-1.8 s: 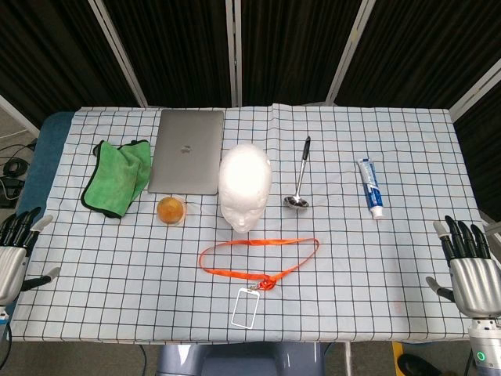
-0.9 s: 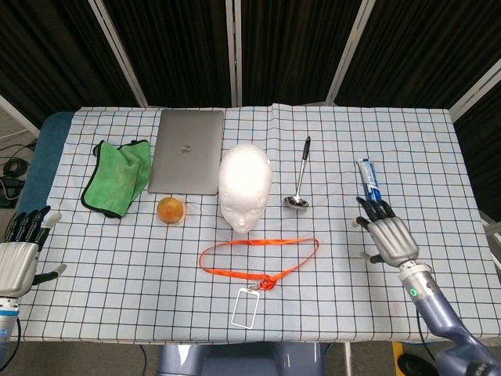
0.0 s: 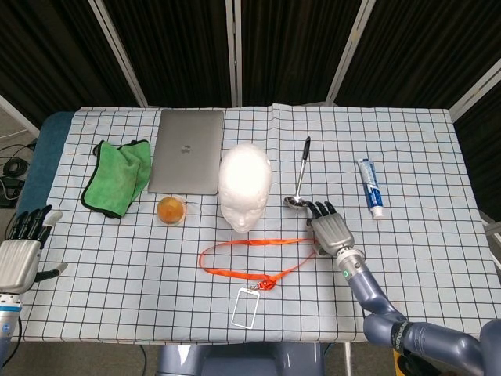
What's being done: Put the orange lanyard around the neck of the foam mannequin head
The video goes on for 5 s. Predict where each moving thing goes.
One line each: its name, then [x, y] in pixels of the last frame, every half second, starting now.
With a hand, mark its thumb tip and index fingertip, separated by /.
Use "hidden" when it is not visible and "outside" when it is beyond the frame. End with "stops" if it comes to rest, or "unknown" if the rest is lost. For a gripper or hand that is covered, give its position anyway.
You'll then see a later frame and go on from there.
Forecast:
left robot hand: [66, 264]/[60, 213] [66, 264]/[60, 213] [83, 260]/[82, 211] [152, 246]/[161, 216] [191, 245]/[200, 227] [204, 249]/[211, 236] [211, 250]/[217, 241] [212, 249]/[217, 241] stops
right robot hand: [315, 245]/[309, 230] [315, 245]/[311, 235] [315, 245]/[313, 239] [318, 246]/[316, 242] stops

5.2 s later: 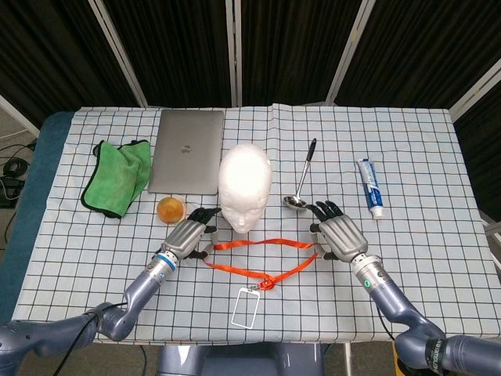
orange lanyard with badge holder: [257, 276] [253, 277] [252, 266] [251, 239] [246, 215] [241, 191] [247, 193] [259, 208] stops
left robot hand: [212, 246]/[214, 243] [204, 245]/[207, 242] [191, 235]/[195, 232] [184, 210]/[188, 206] [181, 182]/[184, 178] [175, 157]/[178, 153] [176, 153]/[175, 128] [167, 171]/[162, 113] [134, 191]/[129, 129] [96, 231]/[90, 175] [94, 239]/[87, 183]
right robot hand: [316, 246]/[315, 243] [311, 250]/[310, 247] [304, 246]/[302, 242] [296, 223]/[294, 219] [294, 193]/[292, 189] [298, 162]/[297, 158] [303, 152]/[305, 124] [325, 162]/[328, 106] [368, 176]/[362, 135] [366, 245]/[344, 222] [315, 281]/[290, 261]

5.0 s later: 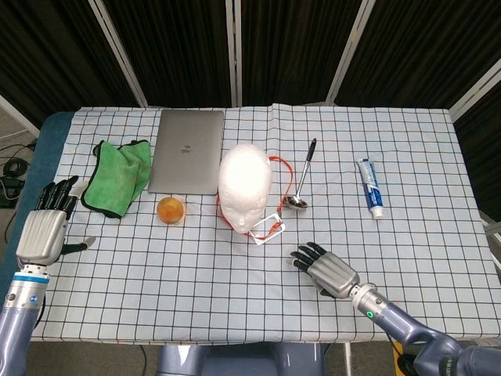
orange lanyard with badge holder: [259, 208] [259, 208] [258, 208] [258, 209] [256, 214] [257, 229] [259, 237] [261, 239] [261, 240] [262, 246] [267, 258]
left robot hand: [94, 239]/[87, 183] [91, 235]/[81, 180] [89, 233]/[78, 177] [89, 233]/[78, 177] [90, 233]/[80, 178] [91, 234]/[81, 179] [92, 234]/[82, 179] [92, 234]/[82, 179] [92, 234]/[82, 179] [93, 235]/[84, 179] [94, 237]/[86, 181]
right robot hand: [315, 281]/[290, 261] [298, 272]/[277, 250] [287, 261]/[268, 240] [282, 260]/[263, 239] [281, 266]/[262, 248] [284, 285]/[264, 269] [287, 294]/[265, 279] [285, 292]/[264, 276] [289, 296]/[268, 281] [293, 310]/[269, 298] [304, 320]/[277, 306]

